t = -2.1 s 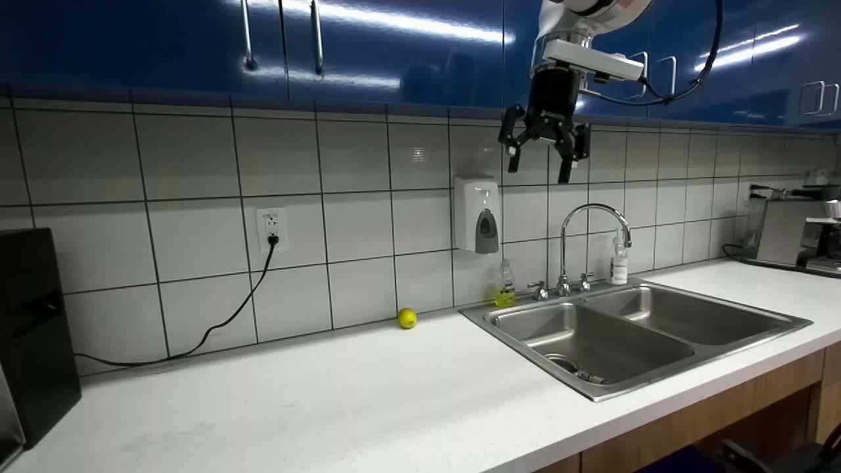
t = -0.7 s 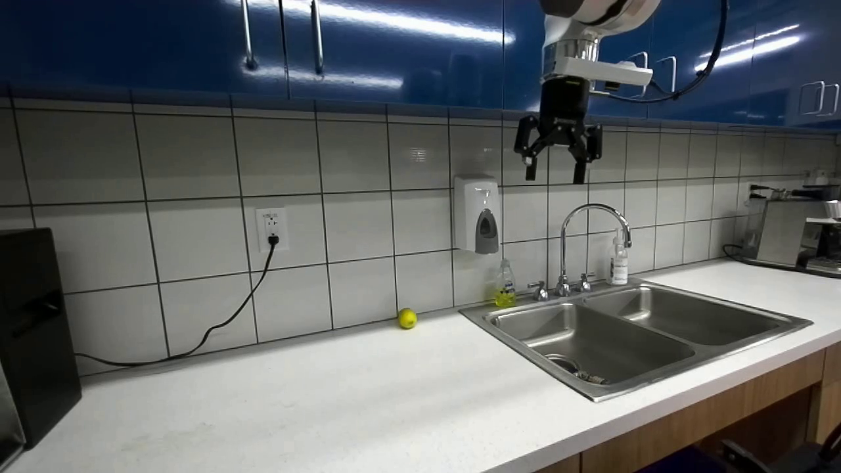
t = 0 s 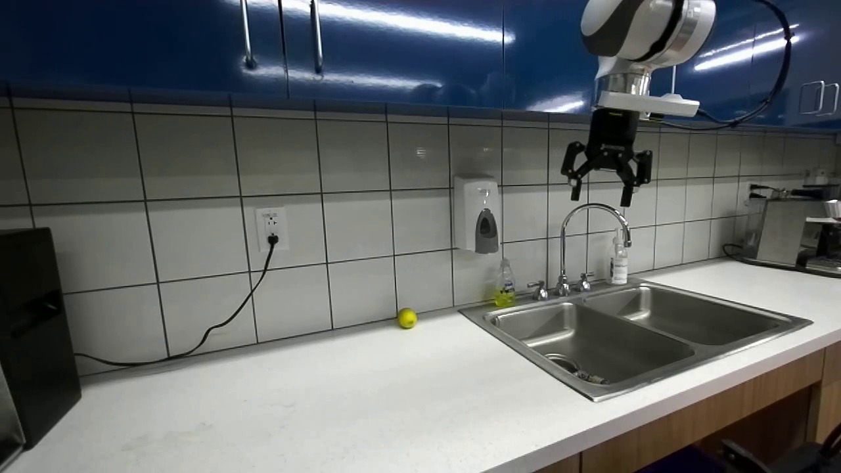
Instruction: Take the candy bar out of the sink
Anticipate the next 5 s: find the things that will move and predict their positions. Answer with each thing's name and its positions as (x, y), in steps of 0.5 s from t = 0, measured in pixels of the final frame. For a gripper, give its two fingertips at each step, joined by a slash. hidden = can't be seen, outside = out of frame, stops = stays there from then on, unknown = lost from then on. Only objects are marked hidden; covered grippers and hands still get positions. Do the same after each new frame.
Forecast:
gripper: (622, 206)/(577, 201) (648, 227)/(604, 222) (641, 253)/(600, 250) (636, 275)/(597, 274) (643, 293)/(605, 294) (633, 314)/(599, 315) (626, 329)/(595, 331) (624, 327)/(593, 329) (627, 333)/(598, 339) (626, 348)/(599, 355) (619, 359)/(594, 369)

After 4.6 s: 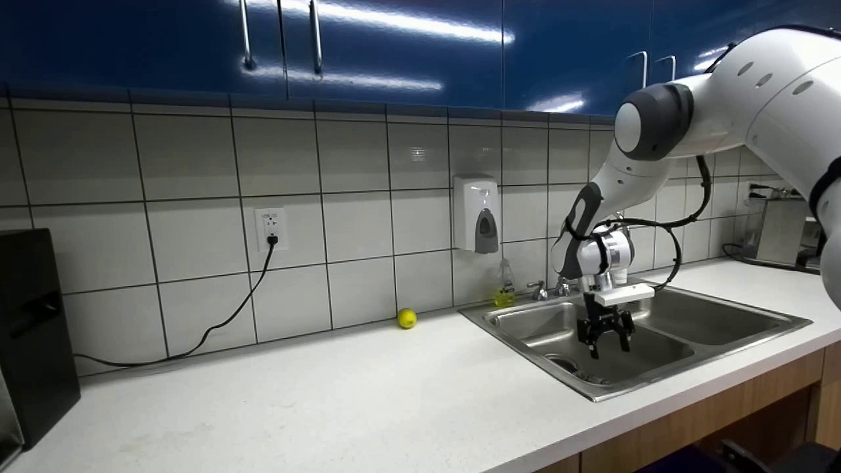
dark wrapped candy bar: (593, 378) (593, 378) (593, 378) (593, 378) (593, 378) (593, 378) (594, 374) (593, 351) (591, 329) (572, 326) (543, 343)
gripper: (625, 351)/(598, 358) (617, 360)/(593, 370) (616, 369)/(593, 380) (612, 370)/(589, 381) (608, 375)/(591, 384) (601, 381)/(594, 385) (600, 376)/(592, 380) (593, 346)/(586, 350) (591, 326)/(583, 330) (575, 320)/(567, 324) (542, 340)/(537, 346)

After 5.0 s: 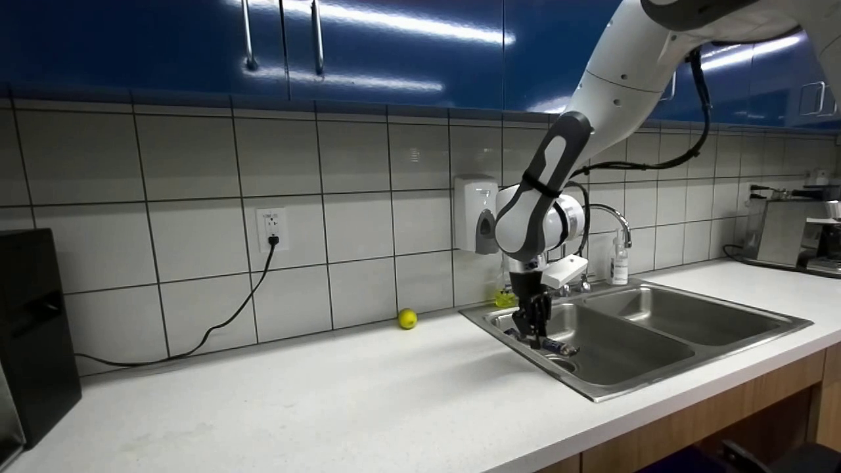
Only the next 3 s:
dark wrapped candy bar: (543, 343) (515, 364) (508, 375) (508, 381) stops
gripper: (542, 340)/(537, 346) (513, 362)/(509, 370) (506, 372)/(502, 380) (507, 378)/(503, 387) (510, 374)/(501, 391) (509, 359)/(494, 381) (514, 344)/(488, 359)

